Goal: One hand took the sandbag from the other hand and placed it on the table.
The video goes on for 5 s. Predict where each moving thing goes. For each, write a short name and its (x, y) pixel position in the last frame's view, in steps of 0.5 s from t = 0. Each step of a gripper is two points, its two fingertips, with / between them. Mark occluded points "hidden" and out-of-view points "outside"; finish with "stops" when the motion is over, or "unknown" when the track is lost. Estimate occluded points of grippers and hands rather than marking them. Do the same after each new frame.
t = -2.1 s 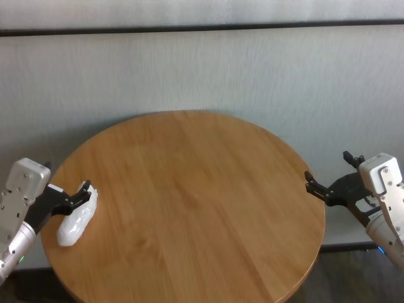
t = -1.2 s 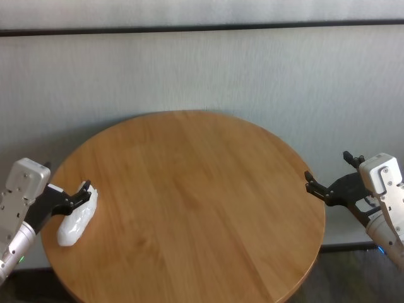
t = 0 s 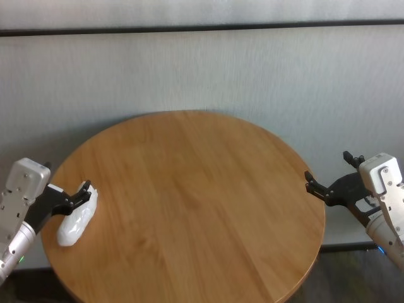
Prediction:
robot's left gripper: (48, 157)/(85, 175) (49, 157)/(86, 176) (56, 159)/(92, 179) (61, 176)/(95, 195) (60, 196)/(94, 210) (57, 201)/(91, 214) (53, 206)/(87, 219) (49, 210)/(83, 223) (52, 211)/(85, 224) (55, 212)/(88, 225) (56, 213)/(89, 225)

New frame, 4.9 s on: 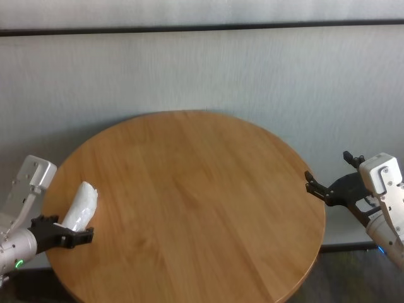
robot's left gripper: (56, 213)/(89, 225) (55, 214)/(88, 226) (55, 214)/(87, 226) (59, 215)/(84, 224) (64, 217)/(80, 222) stops

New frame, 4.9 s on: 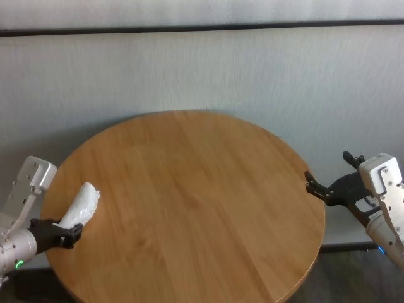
white plastic sandbag: (79, 213) (79, 213) (79, 209) (84, 198) (103, 184) (126, 170) (152, 153) (173, 145) (183, 148) (189, 151) (191, 152)
robot's left gripper: (66, 217)/(77, 222) (66, 217)/(78, 222) (66, 213)/(78, 218) (71, 203)/(83, 208) (90, 189)/(101, 196) (115, 173)/(125, 181) (140, 155)/(150, 164) (158, 149)/(168, 159) (167, 151)/(177, 162) (177, 155)/(186, 166) (180, 156)/(189, 167)

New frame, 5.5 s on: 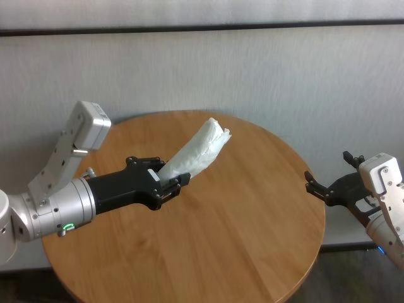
robot's right gripper: (305, 173)/(340, 155) (305, 173)/(340, 155) (305, 168)/(341, 150) (310, 150)/(347, 136) (316, 138)/(352, 132) (312, 136)/(342, 138) (300, 131)/(323, 140) (279, 127)/(298, 139) (255, 129)/(271, 143) (234, 131)/(250, 145) (220, 132)/(235, 146)

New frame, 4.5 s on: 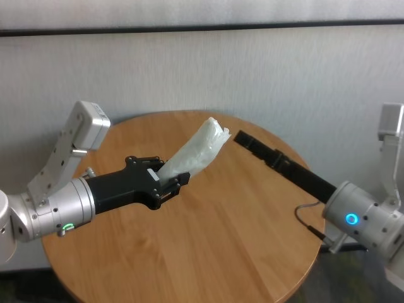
robot's right gripper: (234, 131)/(250, 145) (220, 132)/(235, 146) (211, 133)/(227, 148) (202, 132)/(218, 146) (197, 130)/(213, 145) (196, 130)/(212, 146) (198, 132)/(211, 145) (200, 133)/(210, 143) stops

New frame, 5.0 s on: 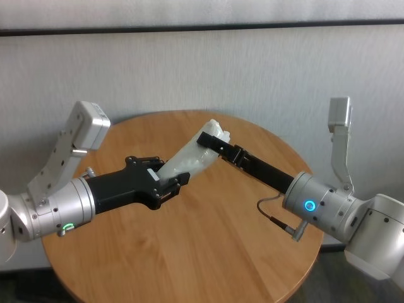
white plastic sandbag: (193, 154) (193, 155) (194, 156) (194, 157) (203, 154) (211, 151) (221, 148) (234, 143) (251, 140) (260, 141) (265, 142)
robot's left gripper: (179, 156)/(188, 167) (179, 156)/(188, 167) (178, 154)/(190, 169) (174, 150)/(194, 173) (171, 147)/(196, 177) (171, 147)/(196, 177) (171, 147)/(196, 177) (171, 147)/(196, 177) (171, 147)/(196, 177) (171, 147)/(196, 177) (169, 140)/(196, 168)
robot's right gripper: (200, 135)/(209, 143) (199, 135)/(208, 144) (199, 136)/(208, 144) (200, 136)/(209, 144) (205, 134)/(214, 142) (217, 130)/(227, 138) (229, 126)/(240, 133) (243, 122)/(254, 129) (257, 120)/(267, 128) (267, 122)/(277, 129) (273, 123)/(283, 131)

